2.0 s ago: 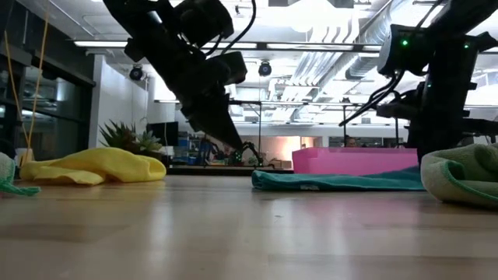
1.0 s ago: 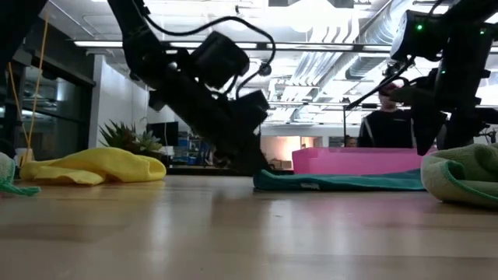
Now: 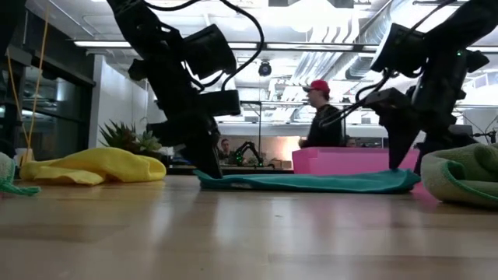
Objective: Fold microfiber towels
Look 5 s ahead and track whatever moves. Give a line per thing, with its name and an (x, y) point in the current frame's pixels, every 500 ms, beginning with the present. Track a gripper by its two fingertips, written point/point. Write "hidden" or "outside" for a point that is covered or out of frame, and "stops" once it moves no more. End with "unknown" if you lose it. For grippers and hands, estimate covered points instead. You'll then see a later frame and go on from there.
teal microfiber towel: (309, 182) (310, 182) (323, 182) (355, 180) (354, 171) (331, 170) (314, 166) (303, 169) (298, 171) (296, 172) (294, 173)
robot's left gripper: (220, 184)/(220, 184) (222, 183)/(222, 183) (227, 180)/(227, 180) (259, 148)/(259, 148) (233, 163)/(233, 163) (232, 191)/(232, 191) (233, 191)/(233, 191) (237, 189)/(237, 189) stops
robot's right gripper: (393, 170)/(414, 181) (383, 185)/(405, 196) (392, 190)/(393, 190) (440, 173)/(440, 173) (406, 140)/(406, 140) (372, 139)/(372, 139) (330, 123)/(330, 123) (291, 138)/(291, 138) (281, 146)/(281, 146) (270, 135)/(279, 144) (262, 103)/(276, 125)

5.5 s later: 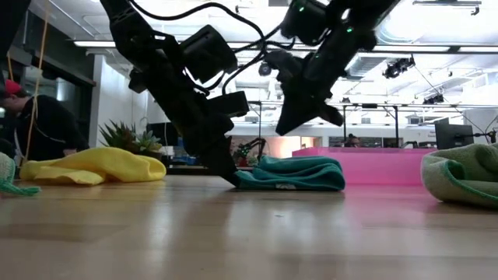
robot's left gripper: (239, 188)/(239, 188) (240, 187)/(240, 187) (242, 186)/(242, 186) (243, 185)/(243, 185) (243, 185)/(243, 185) (243, 185)/(243, 185) (243, 184)/(243, 184) (244, 183)/(244, 183) (245, 183)/(245, 183) (251, 178)/(251, 178) (252, 177)/(252, 177)
robot's right gripper: (278, 134)/(279, 134) (272, 146)/(280, 151) (271, 164)/(279, 168) (260, 155)/(268, 161) (308, 117)/(314, 121) (350, 119)/(358, 133) (341, 152)/(352, 165) (317, 162)/(318, 164) (314, 139)/(314, 139) (292, 138)/(292, 138) (287, 168)/(287, 168)

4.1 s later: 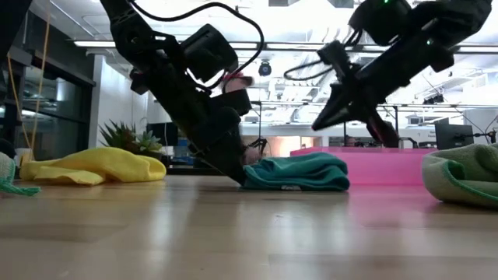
robot's left gripper: (245, 183)/(245, 183) (252, 177)/(252, 177) stops
robot's right gripper: (312, 128)/(312, 128) (285, 145)/(285, 145) (286, 175)/(286, 175) (263, 158)/(263, 158) (331, 125)/(331, 126) (339, 142)/(355, 162) (314, 166)/(335, 188) (310, 166)/(330, 185) (329, 145)/(349, 163) (319, 169)/(342, 187) (316, 173)/(336, 188)

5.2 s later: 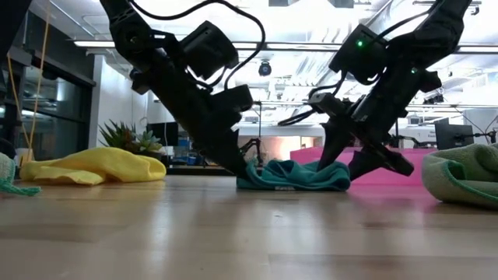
teal microfiber towel: (293, 176) (288, 175) (282, 175) stops
robot's left gripper: (249, 180)/(249, 180) (236, 186)/(236, 186) (215, 170)/(215, 170) (225, 123)/(225, 123) (225, 118)/(225, 118) (231, 112)/(231, 112) (256, 131)/(256, 131) (268, 148)/(268, 148) (261, 154)/(260, 157) (271, 151)/(265, 162) (276, 154)/(270, 166)
robot's right gripper: (320, 176)/(335, 187) (316, 172)/(334, 186) (330, 146)/(349, 164) (337, 133)/(353, 152) (336, 132)/(352, 151) stops

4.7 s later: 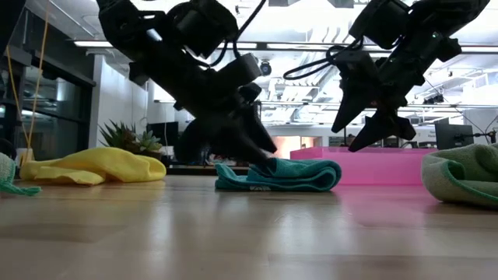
teal microfiber towel: (280, 175) (282, 173) (284, 170) (283, 170) (278, 172) (269, 174) (261, 175) stops
robot's left gripper: (275, 152)/(268, 164) (286, 147)/(281, 160) (286, 142)/(283, 150) (285, 140)/(284, 140) (265, 164)/(265, 164) (261, 169)/(259, 170) (256, 163)/(248, 172) (249, 130)/(244, 136) (235, 157)/(242, 147) (243, 163)/(251, 150) (249, 160)/(255, 147)

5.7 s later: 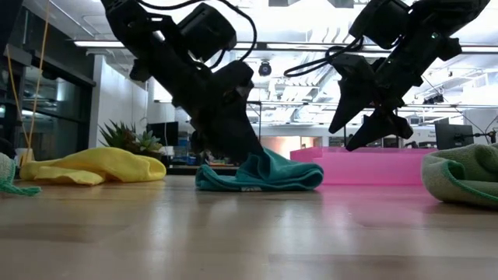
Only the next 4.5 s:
teal microfiber towel: (262, 173) (263, 171) (263, 174) (266, 166) (266, 159) (251, 161) (236, 163) (227, 167) stops
robot's left gripper: (253, 162)/(260, 154) (266, 152)/(274, 144) (269, 166)/(279, 157) (272, 133)/(273, 131) (266, 116)/(266, 115) (244, 122)/(244, 122) (221, 139)/(221, 139) (206, 150)/(208, 149) (190, 151)/(199, 147) (212, 88)/(220, 78)
robot's right gripper: (331, 133)/(347, 149) (331, 133)/(347, 149) (331, 134)/(347, 149) (332, 135)/(348, 150) (338, 129)/(349, 147) (336, 131)/(348, 147) (342, 139)/(354, 152) (342, 140)/(355, 152) stops

